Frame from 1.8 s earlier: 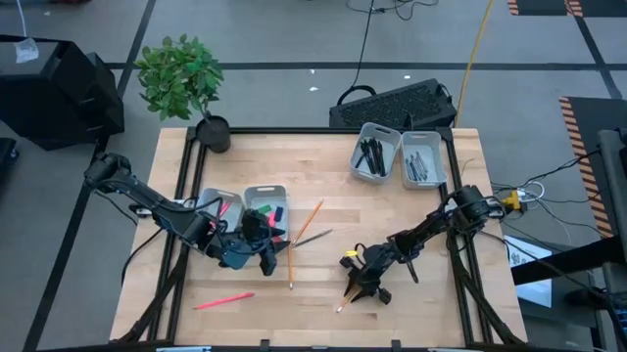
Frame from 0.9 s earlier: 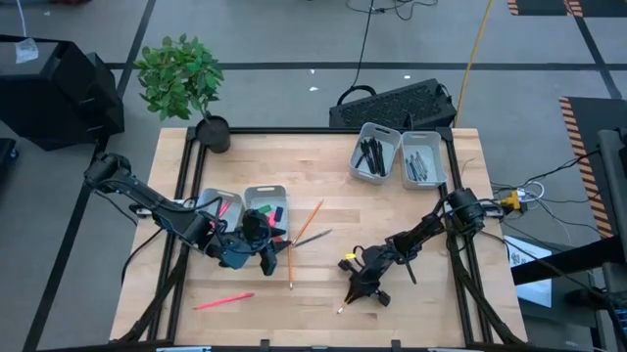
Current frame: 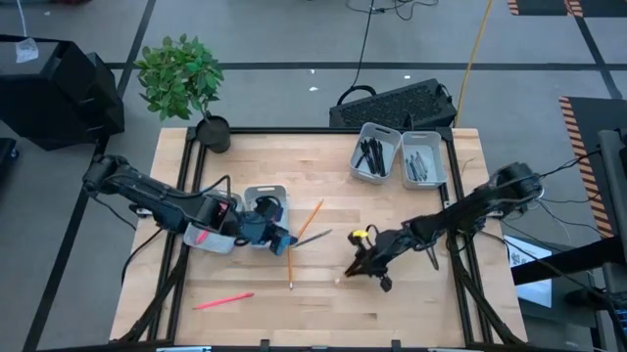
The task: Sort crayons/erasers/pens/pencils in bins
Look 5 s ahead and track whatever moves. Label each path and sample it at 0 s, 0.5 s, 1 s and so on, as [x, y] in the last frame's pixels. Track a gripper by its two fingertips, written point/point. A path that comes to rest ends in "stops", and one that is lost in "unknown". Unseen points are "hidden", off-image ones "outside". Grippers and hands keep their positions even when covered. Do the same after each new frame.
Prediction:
orange pencil: [357, 268] [345, 241] [335, 229] [334, 228] [317, 227] [277, 229] [237, 231] [215, 230] [217, 227] [219, 223] [220, 222]
robot's left gripper: [288, 233]/[297, 241] [310, 237]/[317, 239] [319, 225]/[324, 229] [320, 231]/[322, 233] [320, 231]/[320, 231] [253, 217]/[254, 218] [208, 235]/[209, 236] [194, 244]/[196, 245] [202, 231]/[204, 232] [210, 233]/[212, 234] [204, 241]/[215, 247]
robot's right gripper: [345, 278]/[344, 277] [330, 241]/[330, 240] [325, 231]/[325, 230] [324, 229]/[324, 228] [327, 230]/[325, 223] [342, 208]/[342, 191] [343, 207]/[345, 190] [344, 209]/[346, 194] [341, 216]/[344, 201] [342, 222]/[344, 207] [342, 223]/[344, 208]

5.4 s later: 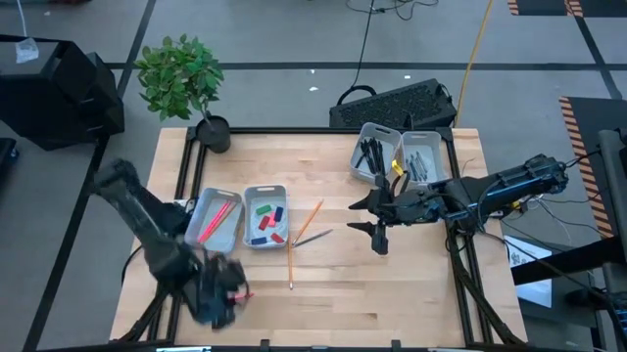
pink pen: [223, 301] [223, 301] [223, 301] [223, 301] [224, 302] [224, 301] [224, 295] hidden [214, 219] stops
robot's left gripper: [237, 289]/[240, 300] [251, 303]/[254, 314] [244, 291]/[248, 306] [250, 293]/[253, 303] [248, 294]/[248, 299] [251, 295]/[251, 297] [255, 289]/[255, 292] [253, 245]/[255, 247] [236, 192]/[239, 194] [235, 196]/[237, 198] [234, 201]/[238, 205]
robot's right gripper: [347, 224]/[348, 209] [357, 246]/[355, 230] [350, 252]/[348, 237] [348, 253]/[348, 238] [343, 255]/[343, 241] [342, 255]/[342, 241] [341, 256]/[341, 241] [346, 269]/[345, 254] [350, 279]/[348, 264] stops

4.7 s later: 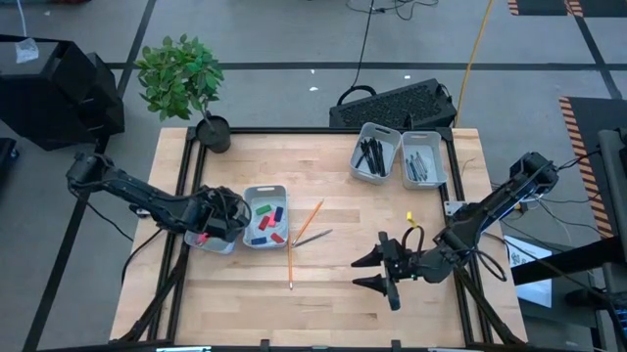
orange pencil: [308, 223] [308, 223] [308, 223] [308, 223] [308, 223] [309, 224] [325, 232] [331, 236] [331, 237] [331, 237] hidden
gray pen: [312, 239] [312, 239] [312, 239] [312, 239] [312, 239] [312, 239] [323, 244] [327, 246] stops
robot's left gripper: [237, 200]/[239, 201] [229, 199]/[237, 208] [269, 191]/[278, 199] [321, 195]/[330, 202] [317, 202]/[326, 207] [313, 210]/[317, 212] [337, 213]/[338, 213] [352, 209]/[352, 209] [346, 210]/[348, 211] [343, 214]/[349, 219] [344, 213]/[350, 217]
robot's right gripper: [352, 281]/[351, 266] [353, 280]/[352, 265] [349, 276]/[348, 260] [374, 258]/[371, 242] [392, 244]/[389, 228] [387, 238]/[385, 223] [387, 239]/[385, 223] [388, 241]/[385, 225] [389, 241]/[386, 225] [382, 241]/[380, 225] [378, 246]/[377, 231]

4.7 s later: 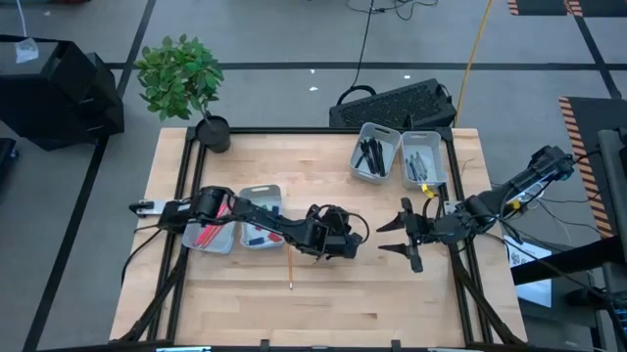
orange pencil: [331, 238] hidden hidden hidden hidden hidden hidden hidden hidden hidden [222, 222]
gray pen: [327, 247] [333, 252] [338, 256] [344, 260] stops
robot's left gripper: [342, 213]/[348, 217] [344, 215]/[350, 219] [351, 214]/[356, 218] [352, 211]/[353, 212] [349, 210]/[354, 213] [352, 213]/[353, 214] [354, 211]/[355, 212] [356, 207]/[358, 208] [308, 207]/[309, 208] [247, 205]/[249, 206] [228, 209]/[230, 209]
robot's right gripper: [378, 246]/[377, 231] [379, 246]/[377, 231] [382, 247]/[380, 232] [387, 252]/[383, 236] [386, 251]/[383, 236] [387, 251]/[383, 236] [390, 248]/[386, 232] [391, 247]/[387, 231] [395, 243]/[391, 227] [392, 230]/[391, 215] [388, 221]/[389, 207]

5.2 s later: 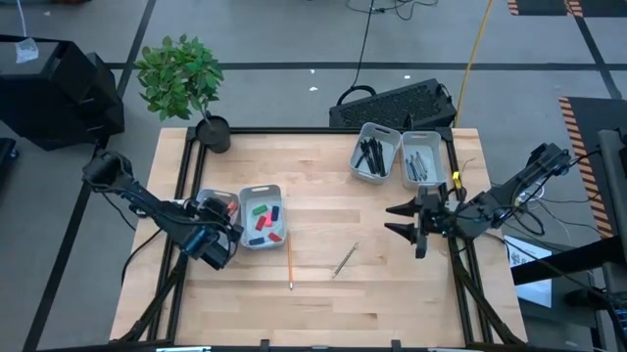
orange pencil: [290, 261] [290, 261] [290, 261] [290, 261] [290, 261] [288, 258] [285, 253] [284, 251] [285, 251] [302, 252] [313, 255]
robot's left gripper: [227, 209]/[229, 210] [225, 199]/[228, 201] [234, 211]/[244, 217] [286, 271]/[295, 276] [297, 347]/[308, 349] [297, 294]/[304, 296] [296, 267]/[309, 269] [282, 262]/[295, 265] [281, 255]/[290, 257] [295, 260]/[297, 261] [308, 256]/[310, 257]
robot's right gripper: [385, 223]/[386, 210] [383, 236]/[383, 224] [385, 245]/[384, 232] [386, 246]/[385, 233] [390, 255]/[387, 241] [386, 272]/[383, 259] [381, 282]/[378, 268] [384, 287]/[380, 273] [384, 287]/[380, 273] [384, 287]/[380, 273] [387, 292]/[383, 278]

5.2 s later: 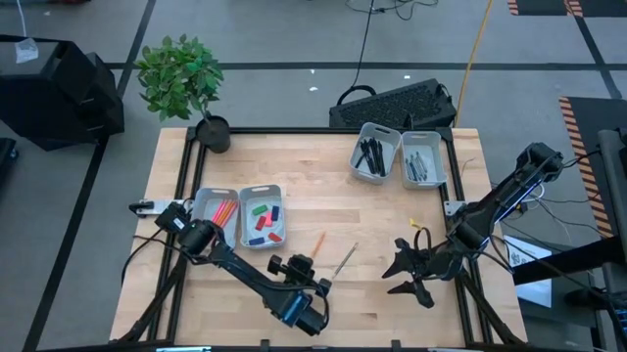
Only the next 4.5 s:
orange pencil: [313, 256] [312, 257] [315, 255] [317, 254] [317, 253] [317, 253] [319, 253] [318, 252] [305, 235] [251, 216]
robot's left gripper: [308, 257]/[309, 258] [310, 258]/[311, 258] [308, 252]/[315, 255] [315, 251]/[316, 252] [315, 250]/[318, 251] [314, 249]/[319, 251] [316, 249]/[317, 250] [318, 248]/[319, 249] [311, 235]/[312, 236] [274, 212]/[275, 212]

